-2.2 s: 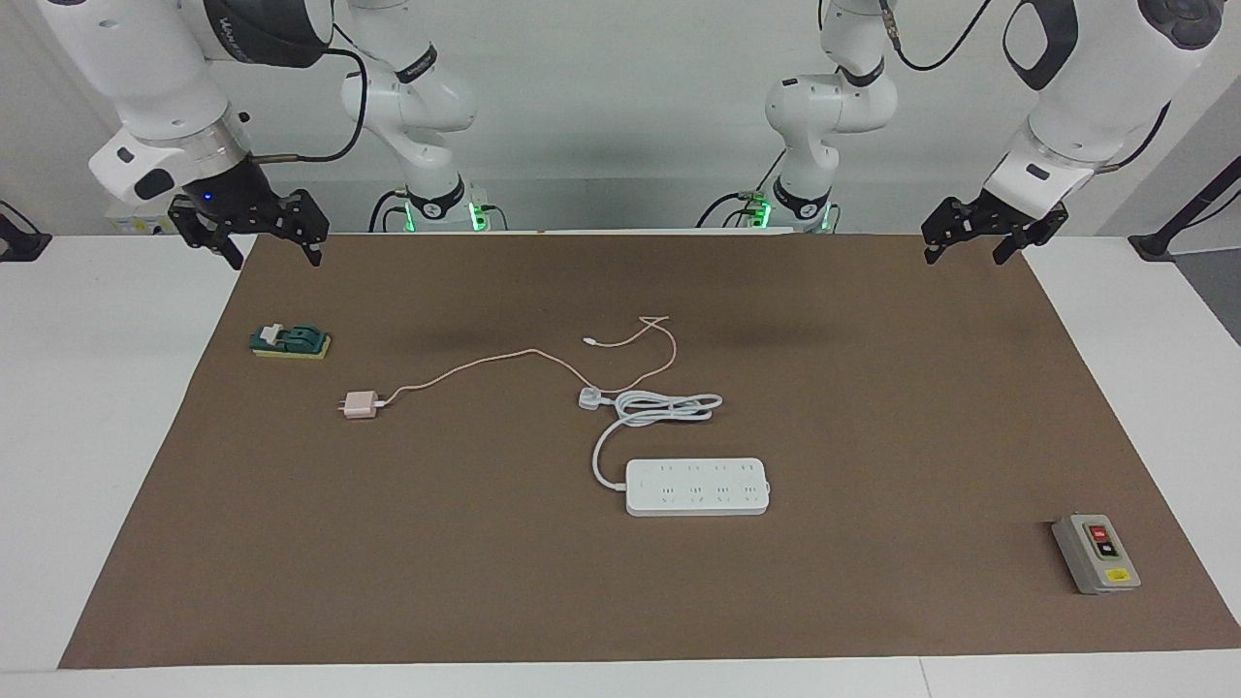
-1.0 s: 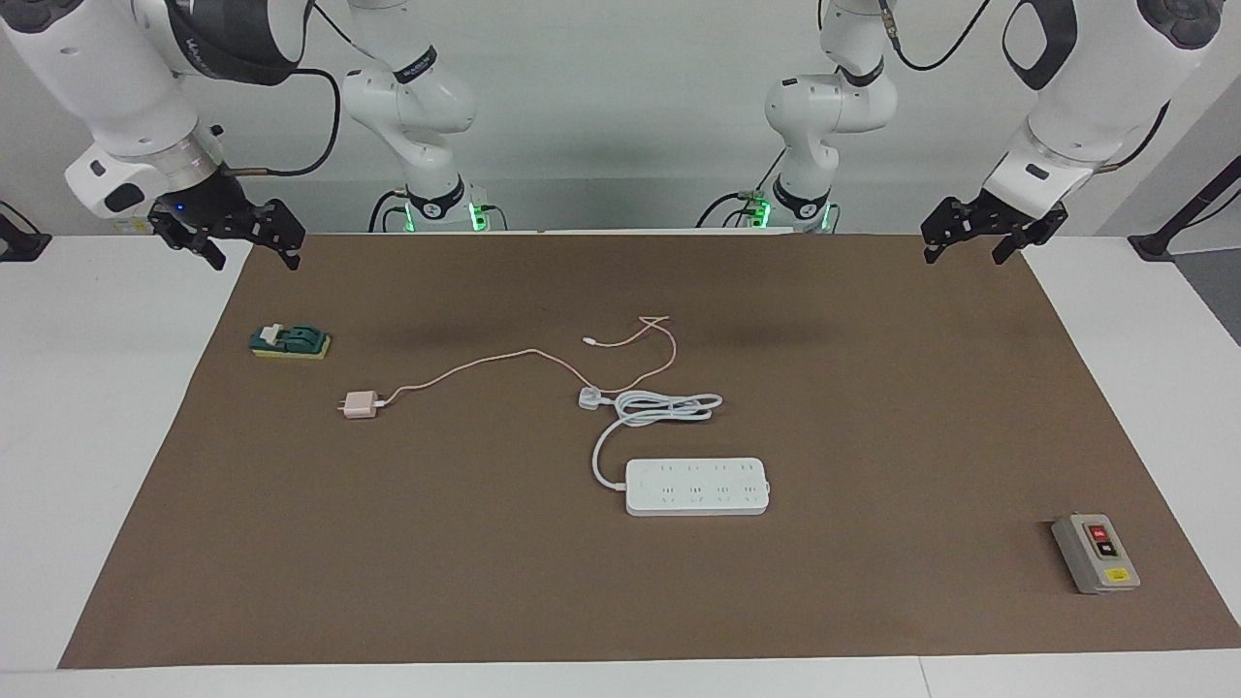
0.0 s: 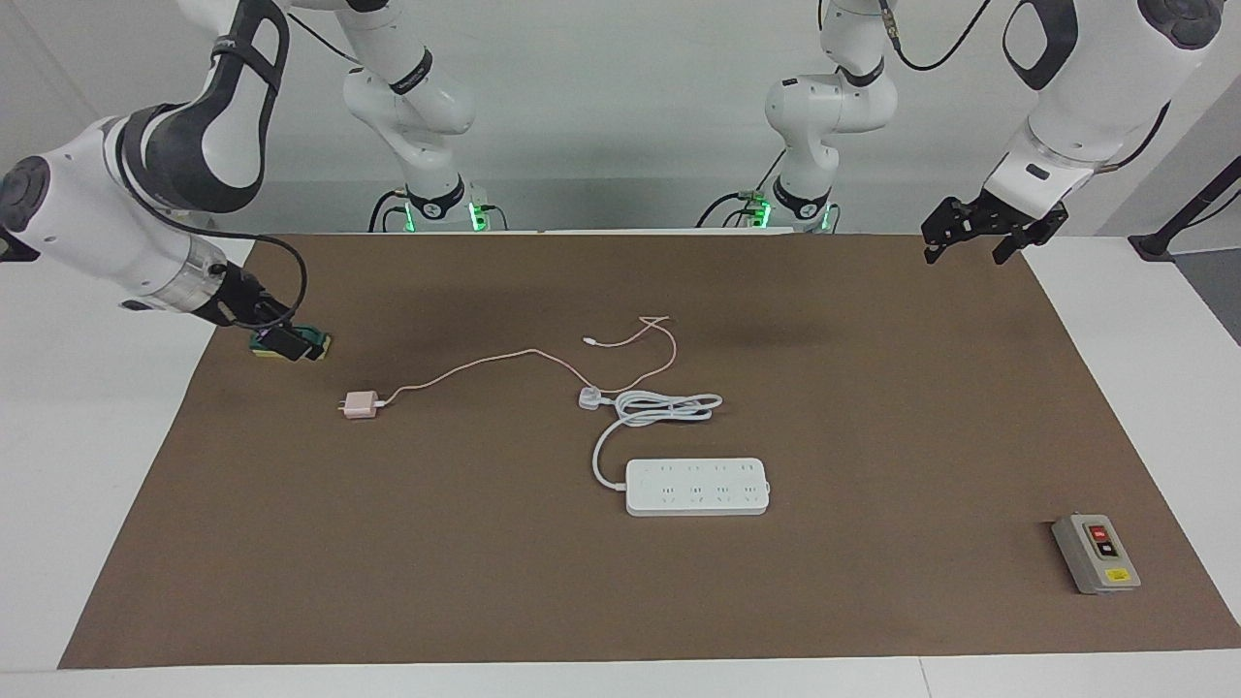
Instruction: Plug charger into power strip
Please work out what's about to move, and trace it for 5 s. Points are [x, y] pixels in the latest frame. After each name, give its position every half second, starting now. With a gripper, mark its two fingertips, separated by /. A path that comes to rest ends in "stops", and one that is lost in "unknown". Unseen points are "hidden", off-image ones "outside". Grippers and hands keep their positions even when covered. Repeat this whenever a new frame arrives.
pink charger with cable: [361, 405] [361, 405] [361, 405] [361, 405] [361, 405] [361, 405] [363, 405] [366, 404] [433, 383] [519, 359] [593, 346]
robot's left gripper: [932, 258]/[995, 258] [932, 258]/[995, 258] [932, 258]/[995, 258] [932, 258]/[995, 258] [933, 258]/[996, 258] [923, 263]/[979, 266] [901, 282]/[936, 295] [838, 307]/[857, 328] [772, 333]/[772, 359] [714, 360]/[712, 389] [661, 332]/[660, 369]
robot's right gripper: [290, 318]/[318, 352] [324, 343]/[334, 388] [346, 371]/[349, 418] [356, 380]/[358, 427] [354, 385]/[356, 430] [358, 386]/[361, 428] [361, 400]/[363, 422] [364, 399]/[365, 422] [417, 373]/[419, 400] [517, 347]/[520, 375] [593, 339]/[596, 365]

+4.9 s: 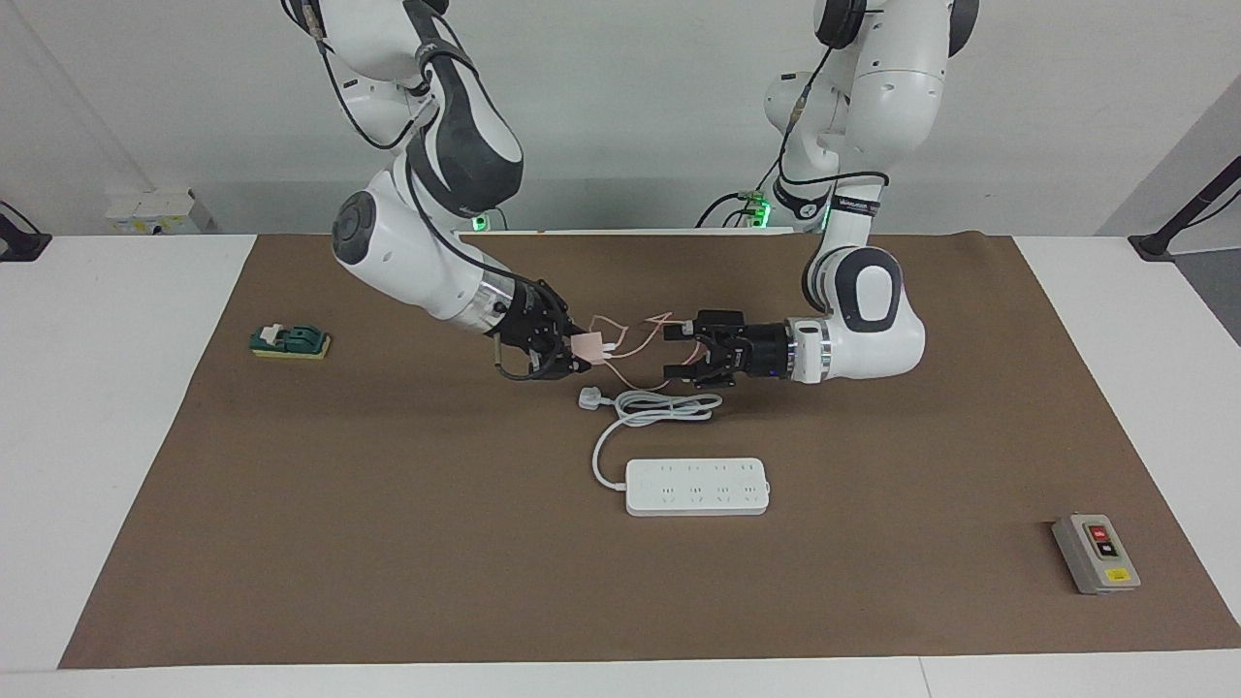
pink charger with cable: [587, 347] [623, 343] [628, 343] [628, 343] [628, 343] [629, 346] [636, 353] [680, 358] [750, 343] [786, 371] [786, 411]
robot's left gripper: [669, 336]/[668, 373] [649, 320]/[646, 357] [633, 313]/[628, 345] [631, 330]/[628, 352] [628, 332]/[626, 349] [626, 336]/[625, 346] [631, 346]/[630, 356] [680, 349]/[683, 362] [751, 326]/[759, 340] [786, 368]/[800, 383] [783, 405]/[795, 421]
robot's right gripper: [580, 340]/[583, 367] [617, 336]/[620, 363] [622, 336]/[625, 362] [622, 336]/[625, 362] [622, 336]/[625, 362] [621, 337]/[624, 363] [620, 334]/[624, 370] [603, 322]/[606, 376] [525, 321]/[521, 379] [485, 302]/[481, 358] [425, 282]/[426, 333]

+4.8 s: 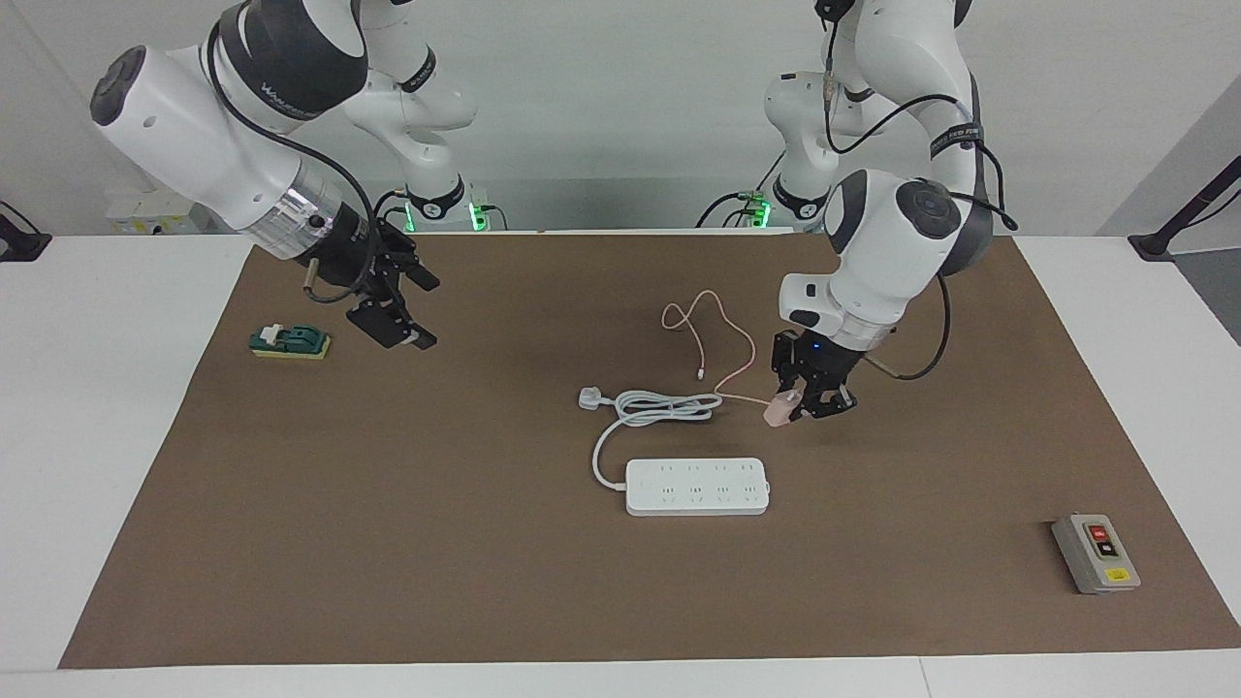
pink charger with cable: [783, 407] [781, 430] [768, 465] [756, 461] stops
robot's left gripper: [781, 400]/[794, 416] [799, 429]/[810, 445] [774, 459]/[782, 476] [762, 454]/[769, 470] [759, 450]/[766, 466] [754, 447]/[760, 463] [753, 448]/[759, 464] [754, 449]/[760, 466] [755, 452]/[759, 469] [750, 456]/[753, 473] [744, 459]/[746, 477]
robot's right gripper: [435, 289]/[432, 342] [401, 274]/[416, 317] [329, 276]/[383, 294] [286, 267]/[358, 260] [266, 271]/[340, 264] stops

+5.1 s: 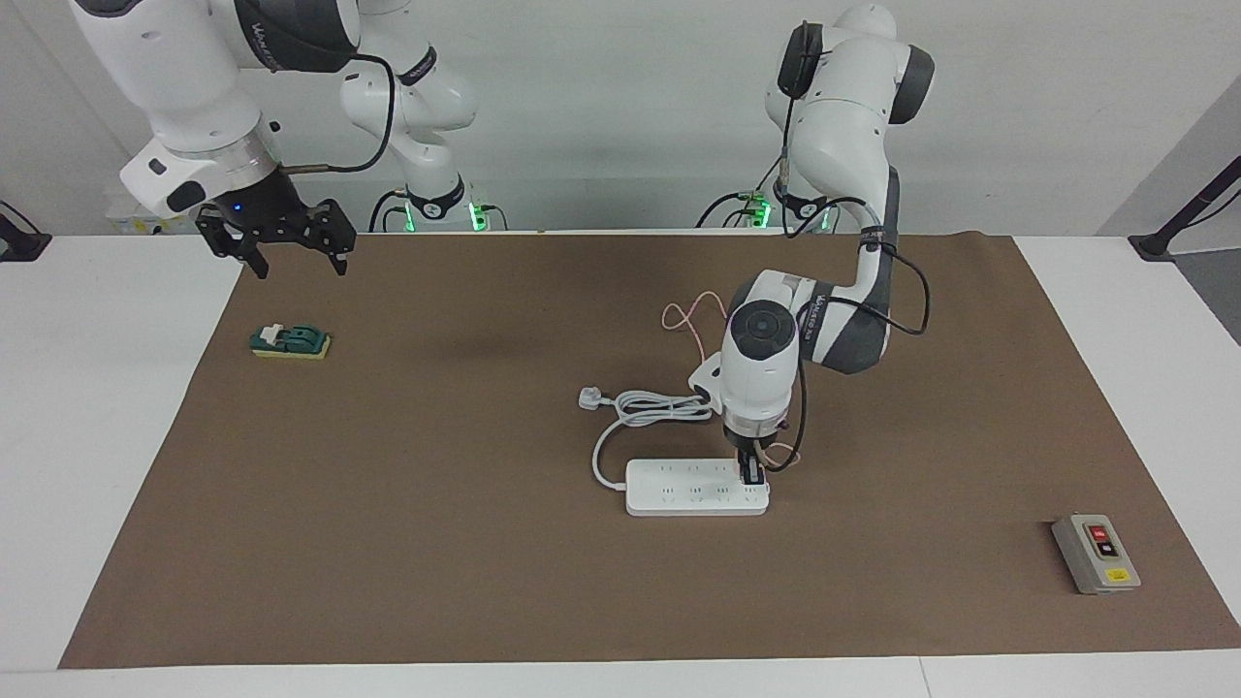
robot's left gripper: [744, 459]/[746, 477] [744, 459]/[746, 477] [744, 460]/[746, 477] [745, 461]/[746, 478] [745, 461]/[746, 478] [746, 461]/[746, 478] [746, 461]/[746, 478] [744, 461]/[745, 510] [747, 457]/[748, 508] [751, 440]/[755, 493] [795, 340]/[818, 393]

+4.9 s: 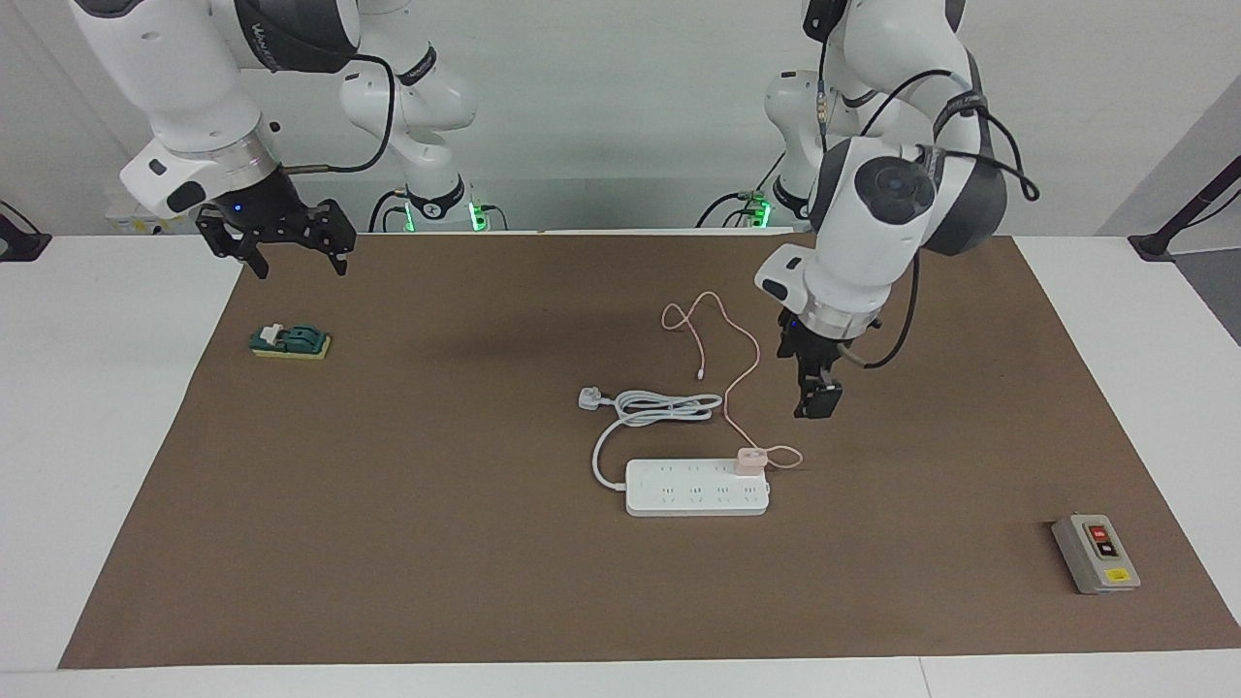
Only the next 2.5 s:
robot's left gripper: [786, 357]/[804, 411] [848, 292]/[905, 329] [905, 283]/[973, 297] [926, 282]/[994, 293] [945, 278]/[1011, 279] [942, 255]/[1007, 253]

